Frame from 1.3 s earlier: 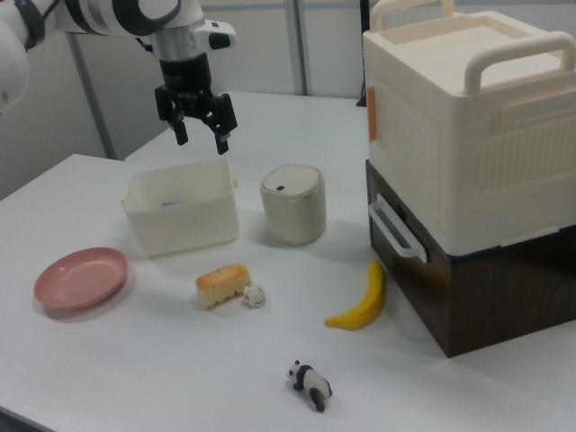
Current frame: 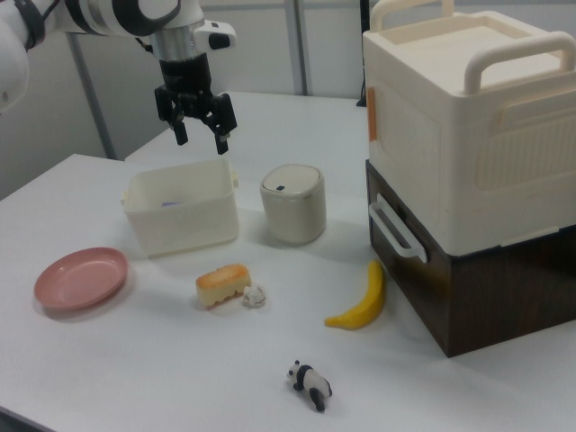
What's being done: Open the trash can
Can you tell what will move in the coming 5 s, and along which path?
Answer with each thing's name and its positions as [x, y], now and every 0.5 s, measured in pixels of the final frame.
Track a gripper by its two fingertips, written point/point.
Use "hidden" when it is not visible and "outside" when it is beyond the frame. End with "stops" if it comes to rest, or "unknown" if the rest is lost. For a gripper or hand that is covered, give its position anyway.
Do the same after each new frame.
gripper: [223, 152]/[186, 144] [223, 152]/[186, 144] [224, 151]/[185, 144] [224, 152]/[185, 145] [225, 152]/[185, 146] [224, 152]/[204, 149] [243, 158]/[243, 158] [260, 180]/[259, 179] [275, 161]/[275, 160] [283, 169]/[283, 169] [282, 183]/[282, 183]

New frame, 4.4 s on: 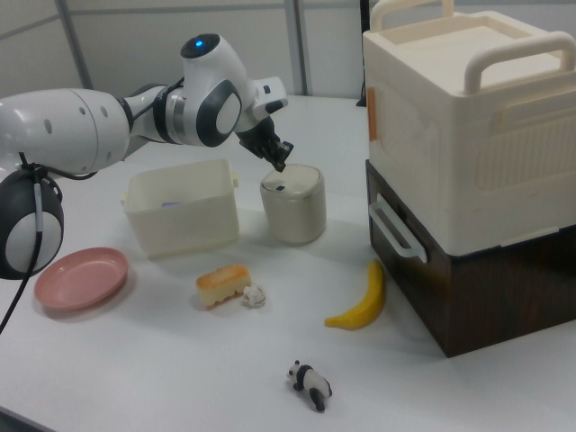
small cream trash can: [293, 204] [293, 204] [293, 204] [293, 204] [293, 204] [294, 202] [294, 196] [294, 190] stops
gripper: [282, 168]/[282, 168] [283, 178]/[283, 178] [281, 185]/[281, 185] [281, 185]/[281, 185] [282, 187]/[282, 187] [283, 184]/[283, 183] [275, 144]/[274, 144] [212, 134]/[212, 134] [213, 146]/[202, 141] [226, 145]/[190, 129] [232, 132]/[195, 123]

